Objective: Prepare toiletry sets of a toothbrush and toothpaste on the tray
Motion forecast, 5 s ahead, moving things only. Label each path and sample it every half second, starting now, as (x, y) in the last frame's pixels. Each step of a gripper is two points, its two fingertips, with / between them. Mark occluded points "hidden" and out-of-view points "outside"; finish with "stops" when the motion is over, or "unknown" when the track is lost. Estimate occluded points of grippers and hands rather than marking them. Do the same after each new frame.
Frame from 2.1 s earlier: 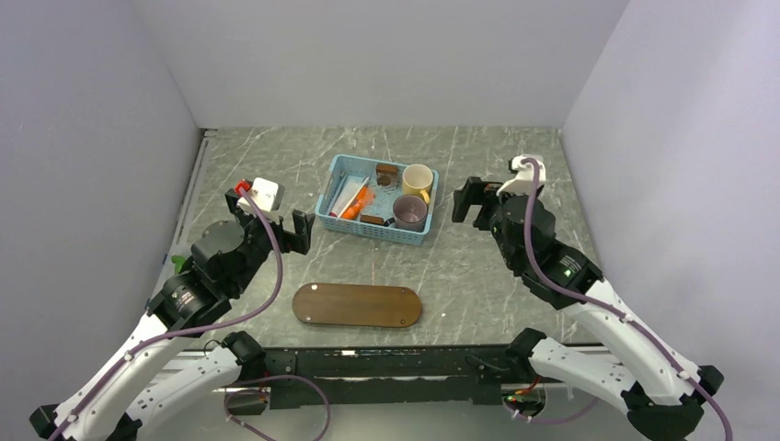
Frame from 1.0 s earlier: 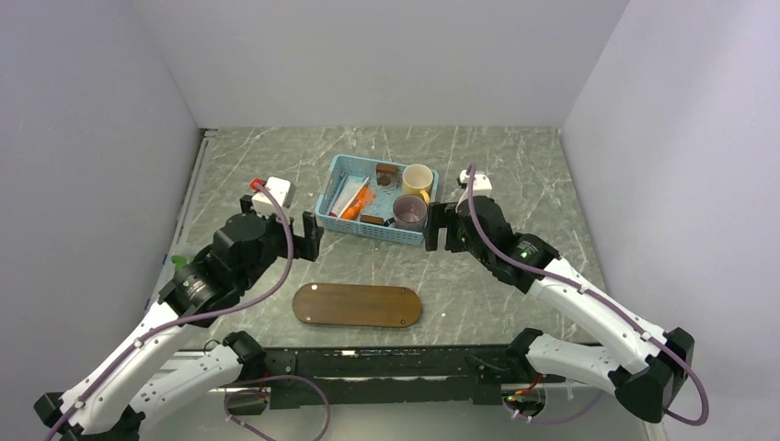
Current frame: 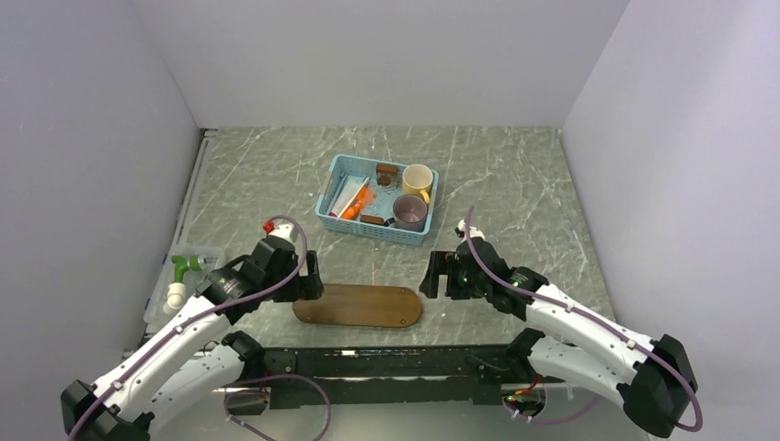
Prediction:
brown oval wooden tray: (357, 305) (357, 305) (358, 304) (364, 303) (370, 302) (375, 301) (379, 300) stops
robot's left gripper: (286, 289)/(321, 287) (286, 301)/(319, 293) (289, 309)/(320, 299) (301, 306)/(327, 298) (308, 304)/(332, 297) (317, 302)/(339, 296) (322, 304)/(344, 300) (312, 298)/(342, 292) (296, 250)/(331, 250) (272, 224)/(311, 231) (268, 235)/(307, 243)
robot's right gripper: (422, 287)/(452, 287) (418, 293)/(446, 296) (415, 298)/(440, 302) (412, 302)/(431, 306) (417, 303)/(432, 306) (425, 297)/(440, 300) (429, 295)/(445, 299) (431, 280)/(455, 283) (431, 236)/(457, 237) (428, 225)/(442, 227) (425, 226)/(437, 228)

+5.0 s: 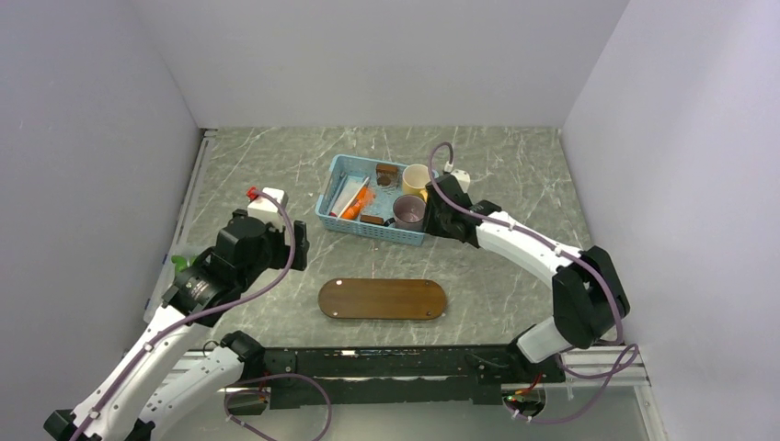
robot's right gripper: (425, 226)/(438, 228) (423, 223)/(431, 225) (430, 222)/(432, 222) (441, 216)/(443, 217) (443, 212)/(454, 213) (433, 181)/(448, 182) (388, 180)/(405, 179) (373, 189)/(390, 188) (372, 195)/(389, 195) stops

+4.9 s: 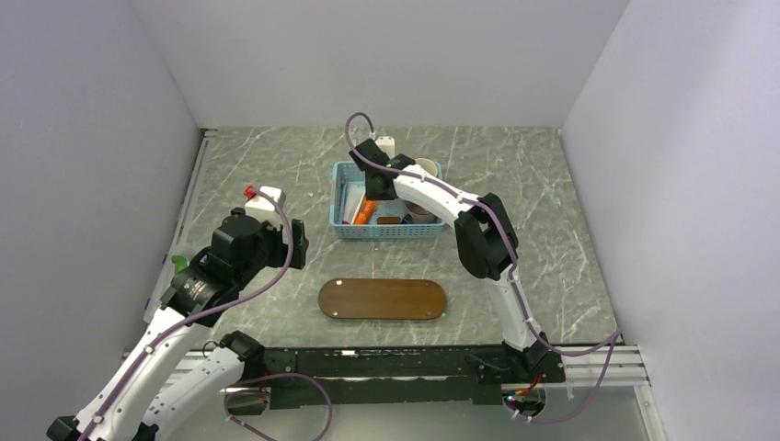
clear holder with brown wooden ends: (389, 195) (388, 185) (388, 175) (392, 182) (406, 215) (415, 247) (406, 262) (397, 276) (389, 289) stops
robot's right gripper: (376, 196)/(383, 196) (375, 194)/(382, 193) (373, 172)/(380, 171) (380, 179)/(388, 178) (390, 216)/(398, 215) (402, 246)/(411, 245) (388, 275)/(397, 275) (377, 283)/(386, 283) (373, 284)/(382, 284) stops

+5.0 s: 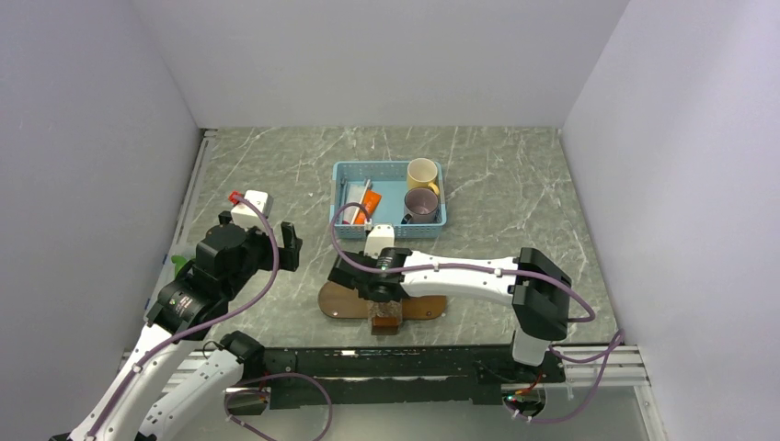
robot's left gripper: (261, 232)/(300, 240) (261, 232)/(300, 240) (261, 232)/(300, 240) (261, 232)/(300, 240) (261, 233)/(300, 240) (262, 234)/(301, 241) (268, 237)/(306, 244) (272, 243)/(309, 251) stops
robot's right gripper: (370, 286)/(378, 286) (369, 286)/(378, 286) (370, 287)/(379, 287) (367, 285)/(380, 285) (371, 275)/(386, 274) (379, 223)/(393, 221) (368, 197)/(384, 195) (363, 201)/(380, 199) (360, 203)/(380, 205) (360, 210)/(376, 214) (364, 211)/(371, 213)

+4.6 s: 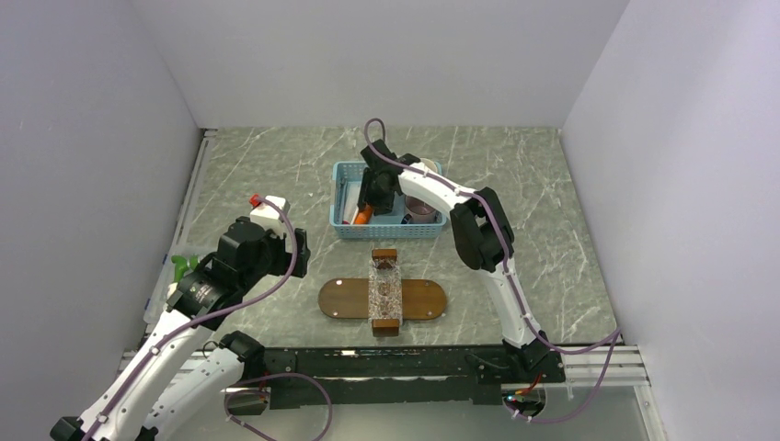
orange toothpaste tube: (367, 207) (367, 206) (371, 203) (378, 192) (380, 173) (380, 163) (379, 163) (381, 168) (378, 175) (372, 178) (365, 181)
robot's left gripper: (271, 243)/(308, 251) (271, 243)/(308, 251) (270, 243)/(308, 251) (270, 235)/(308, 243) (279, 229)/(316, 238) (292, 226)/(326, 237) (313, 220)/(343, 232) (338, 210)/(360, 224) (361, 207)/(371, 219) (369, 210)/(371, 219) (370, 213)/(370, 217)
robot's right gripper: (361, 210)/(375, 214) (365, 211)/(371, 213) (370, 209)/(374, 211) (380, 193)/(384, 194) (381, 174)/(384, 175) (379, 170)/(382, 170) (379, 160)/(382, 160) (383, 173)/(385, 172) (380, 177)/(381, 176) (366, 185)/(367, 184) (364, 183)/(365, 182)

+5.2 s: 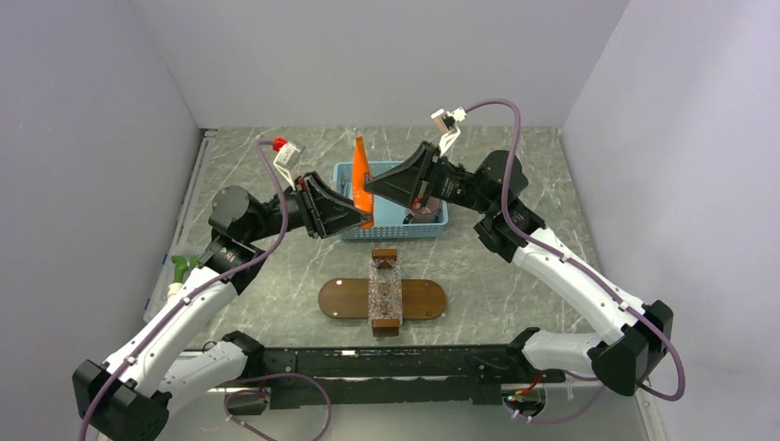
orange toothpaste tube: (362, 183) (356, 203) (350, 224) (349, 234) (349, 238) (349, 239) (349, 239) (355, 237) (371, 232) (379, 240) (385, 249)
robot's left gripper: (371, 213)/(371, 217) (362, 225)/(366, 230) (339, 250)/(344, 256) (326, 258)/(333, 266) (324, 258)/(331, 267) (324, 260)/(331, 269) (324, 260)/(330, 269) (320, 247)/(338, 269) (319, 236)/(346, 266) (306, 240)/(337, 264) (299, 248)/(331, 269)
robot's right gripper: (365, 183)/(365, 181) (369, 182)/(379, 169) (359, 175)/(377, 168) (352, 212)/(368, 211) (353, 227)/(361, 228) (351, 224)/(355, 225) (351, 228)/(351, 228) (352, 227)/(353, 227) (369, 212)/(369, 212) (380, 225)/(380, 225) (386, 233)/(386, 233)

